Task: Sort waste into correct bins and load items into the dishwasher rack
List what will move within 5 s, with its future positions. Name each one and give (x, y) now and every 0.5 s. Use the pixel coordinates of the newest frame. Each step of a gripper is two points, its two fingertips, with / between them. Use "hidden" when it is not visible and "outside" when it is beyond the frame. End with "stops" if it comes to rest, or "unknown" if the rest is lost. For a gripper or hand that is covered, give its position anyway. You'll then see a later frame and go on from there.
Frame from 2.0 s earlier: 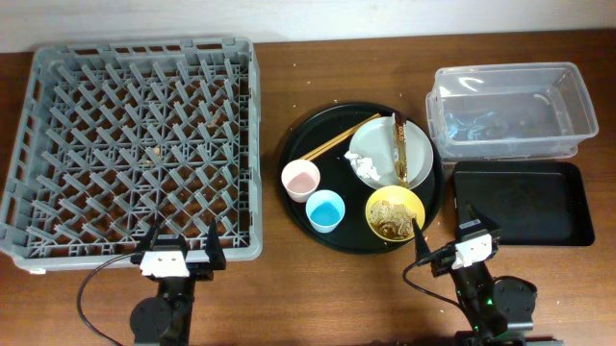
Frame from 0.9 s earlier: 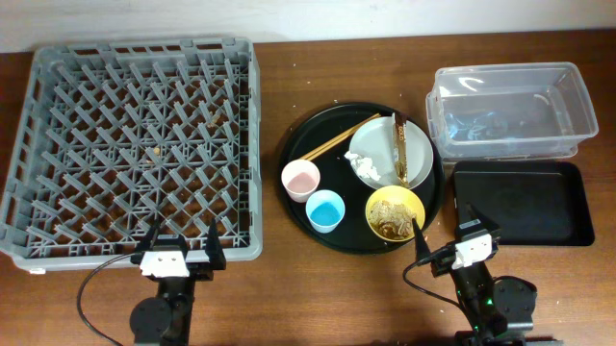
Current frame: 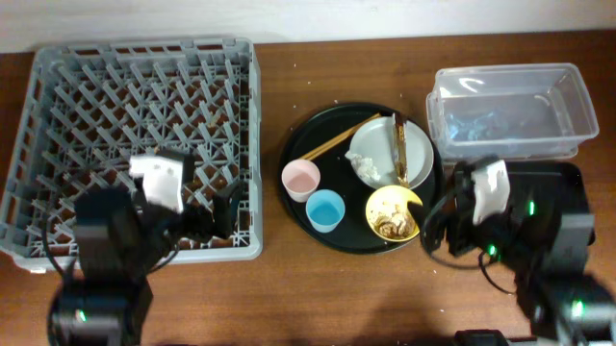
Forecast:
crumpled white tissue: (363, 166) hidden (452, 139) (463, 136) hidden hidden hidden hidden hidden hidden hidden
gold wrapper: (399, 149) hidden (392, 152) (425, 122) (527, 120) stops
blue cup: (325, 210) (325, 210) (325, 210) (321, 208) (321, 208) (306, 191) (291, 174) (275, 158) (169, 192) (123, 203) hidden
robot's left gripper: (189, 171)/(241, 185) (210, 154)/(254, 160) (210, 154)/(255, 160) (210, 154)/(255, 160) (210, 154)/(255, 160) (221, 162)/(261, 162) (267, 164)/(264, 176) (270, 162)/(274, 169) (107, 213)/(132, 191) (154, 173)/(190, 153) (265, 150)/(276, 149)
robot's right gripper: (409, 203)/(454, 182) (360, 168)/(363, 168) (420, 110)/(450, 112) (421, 105)/(421, 105) (386, 166)/(410, 165) (345, 215)/(346, 214) (289, 159)/(289, 159) (287, 154)/(293, 134) (365, 169)/(393, 164) (310, 161)/(335, 155) (315, 157)/(315, 156)

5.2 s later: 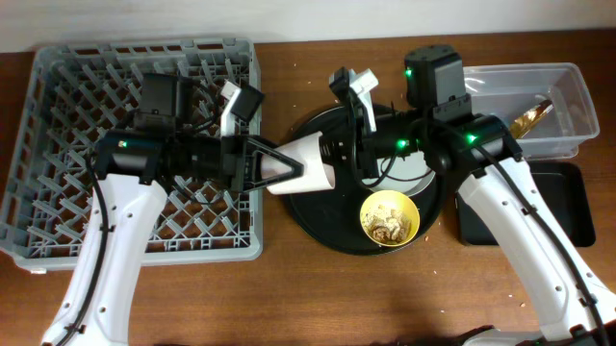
pink cup: (299, 165) (295, 155) (211, 164) (184, 194) (178, 200) stops
yellow bowl: (390, 218) (390, 218) (390, 218) (390, 218) (386, 222) (388, 219) (413, 206) (510, 172) (505, 185) (480, 187) (372, 207)
food scraps: (388, 226) (388, 226) (388, 226) (388, 226) (385, 230) (388, 228) (411, 219) (503, 205) (509, 219) stops
robot's left gripper: (304, 163)/(301, 168) (289, 151)/(287, 156) (197, 173)/(222, 163) (143, 206)/(178, 187) (165, 138)/(214, 131) stops
robot's right gripper: (301, 151)/(301, 151) (300, 146)/(300, 146) (359, 154)/(380, 150) (367, 163)/(391, 159) (364, 227)/(369, 225) (352, 219)/(364, 215) (385, 180)/(385, 180) (508, 161)/(508, 161) (509, 172)/(509, 172) (507, 174)/(507, 174) (334, 219)/(334, 219)

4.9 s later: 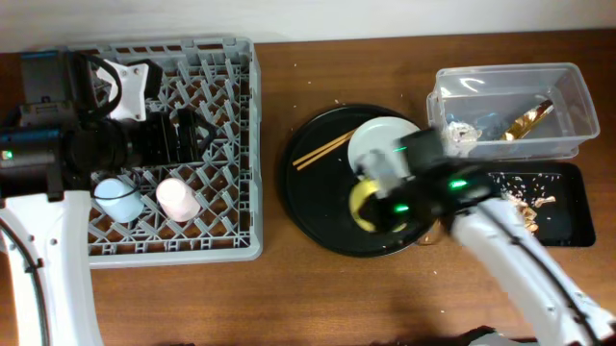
yellow bowl: (376, 206) (356, 212) (356, 212) (381, 199) (382, 199) (383, 199) (387, 198) (389, 197) (320, 164) (196, 120) (151, 137)
wooden chopstick: (337, 140) (337, 140) (337, 140) (330, 139) (275, 147) (242, 152) stops
wooden chopstick: (339, 143) (339, 143) (339, 143) (337, 142) (334, 142) (314, 143) (269, 147) (243, 149) stops
pale grey plate: (390, 154) (390, 154) (390, 154) (387, 139) (386, 138) (384, 137) (381, 135) stops
round black tray: (363, 180) (363, 180) (363, 180) (368, 168) stops
robot's left gripper: (166, 138)/(215, 132) (213, 121)/(262, 126) (317, 134)/(327, 142) (322, 149)/(322, 149) (244, 148)/(244, 148) (318, 133)/(324, 137) (311, 160)/(311, 160) (237, 148)/(245, 147) (368, 198)/(372, 198) (97, 115)/(97, 115) (148, 136)/(165, 142)
robot's right gripper: (365, 213)/(365, 212) (396, 170)/(427, 171) (418, 181)/(447, 190) stops

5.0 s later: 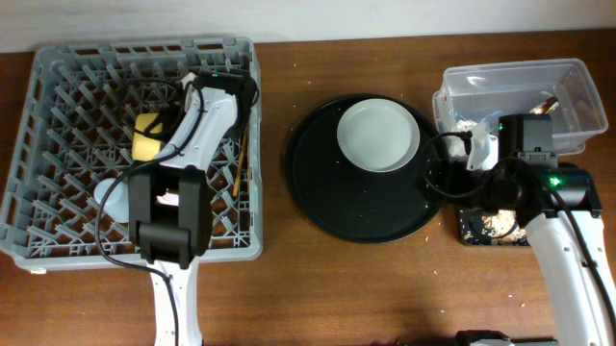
pale grey plate: (378, 135) (379, 146) (357, 147) (211, 98) (198, 123) (205, 140) stops
robot's left gripper: (144, 134)/(160, 140) (270, 100)/(295, 99) (339, 154)/(339, 154) (140, 99)/(140, 99) (161, 120)/(161, 120) (186, 140)/(219, 139) (225, 133)/(280, 139) (192, 146)/(252, 152) (190, 146)/(250, 152) (188, 150)/(248, 156) (142, 210)/(201, 209)
robot's right gripper: (416, 182)/(447, 191) (416, 182)/(447, 191) (416, 182)/(447, 191) (416, 181)/(447, 190) (416, 181)/(447, 190) (416, 181)/(447, 190) (414, 187)/(449, 196) (420, 166)/(464, 172) (412, 225)/(461, 204) (408, 222)/(456, 200) (408, 222)/(456, 200)

